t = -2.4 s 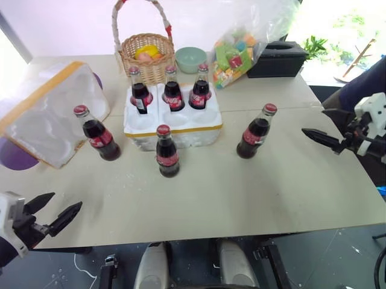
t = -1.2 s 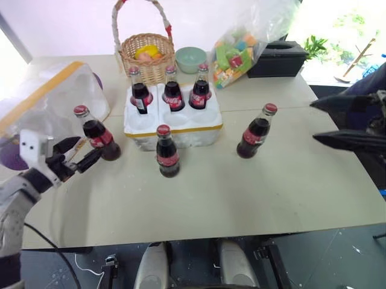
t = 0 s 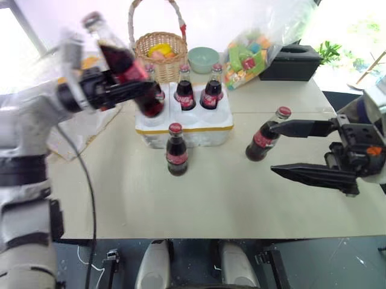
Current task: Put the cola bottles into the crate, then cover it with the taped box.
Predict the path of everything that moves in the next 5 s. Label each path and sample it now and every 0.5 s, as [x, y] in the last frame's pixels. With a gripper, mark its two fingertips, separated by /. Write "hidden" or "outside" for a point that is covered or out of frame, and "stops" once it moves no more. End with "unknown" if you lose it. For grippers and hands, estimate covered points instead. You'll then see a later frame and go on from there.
glass cola bottle: [127, 69] [160, 84] [173, 98] [184, 110] [184, 110] [186, 110] [186, 110] [185, 110] [181, 111] [179, 111] [176, 111]
glass cola bottle: [177, 151] [174, 151] [174, 151] [174, 151] [173, 149] [134, 87] [144, 96] [151, 110] [147, 112] [144, 113] [141, 113]
glass cola bottle: [266, 136] [264, 135] [264, 135] [264, 135] [264, 135] [266, 135] [266, 135] [265, 135] [261, 135] [251, 116] [230, 72]
white foam box with yellow tape and purple handles: [65, 110] [61, 109] [61, 109] [61, 109] [61, 109] [63, 108] [63, 108] [62, 109] [57, 111] [53, 113] [51, 114]
left gripper: [142, 70]/[157, 84] [155, 95]/[164, 113] [150, 121]/[156, 145] [153, 139]/[159, 166] [175, 140]/[182, 157] [139, 81]/[151, 93] [148, 90]/[158, 105] [139, 82]/[146, 103] [159, 101]/[164, 129] [174, 120]/[179, 150] [157, 115]/[166, 142]
right gripper: [269, 128]/[270, 168] [266, 132]/[265, 170] [263, 137]/[262, 174] [261, 141]/[259, 176] [264, 139]/[262, 173] [263, 137]/[261, 168] [263, 133]/[258, 163] [274, 137]/[263, 159] [277, 136]/[259, 150] [255, 116]/[236, 126] [225, 76]/[206, 84]

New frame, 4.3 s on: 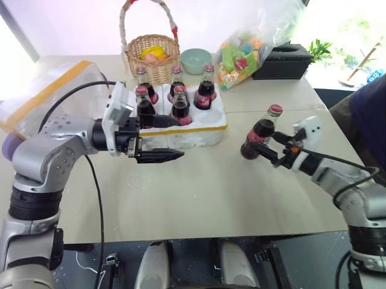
glass cola bottle: [180, 111] [177, 111] [174, 111] [172, 111] [173, 111] [178, 110] [177, 110] [179, 109] [179, 109] hidden hidden
glass cola bottle: [145, 113] [142, 113] [139, 113] [136, 114] [138, 114] [142, 112] [142, 112] [144, 111] [144, 111] hidden hidden
glass cola bottle: [260, 134] [239, 89] [217, 81] [202, 109] [204, 109] [207, 108] [207, 108] [209, 108] [209, 108] hidden hidden
white foam box with yellow tape and purple handles: [54, 113] [52, 113] [49, 115] [46, 116] [48, 115] [56, 109] [60, 75] [100, 38] [159, 54] [167, 70] [175, 87]
left gripper: [180, 122]/[185, 154] [163, 117]/[171, 146] [151, 114]/[162, 140] [93, 114]/[106, 135] [10, 124]/[24, 139] [14, 135]/[28, 149] [32, 102]/[44, 119] [57, 56]/[66, 73] [88, 52]/[92, 68] [102, 63]/[104, 80] [115, 75]/[116, 92]
right gripper: [268, 132]/[249, 143] [237, 92]/[218, 101] [210, 82]/[194, 92] [227, 93]/[212, 108] [270, 83]/[258, 107] [274, 92]/[267, 121] [278, 104]/[269, 131] [278, 120]/[267, 144] [279, 121]/[267, 143] [278, 119]/[265, 140] [277, 117]/[263, 137]

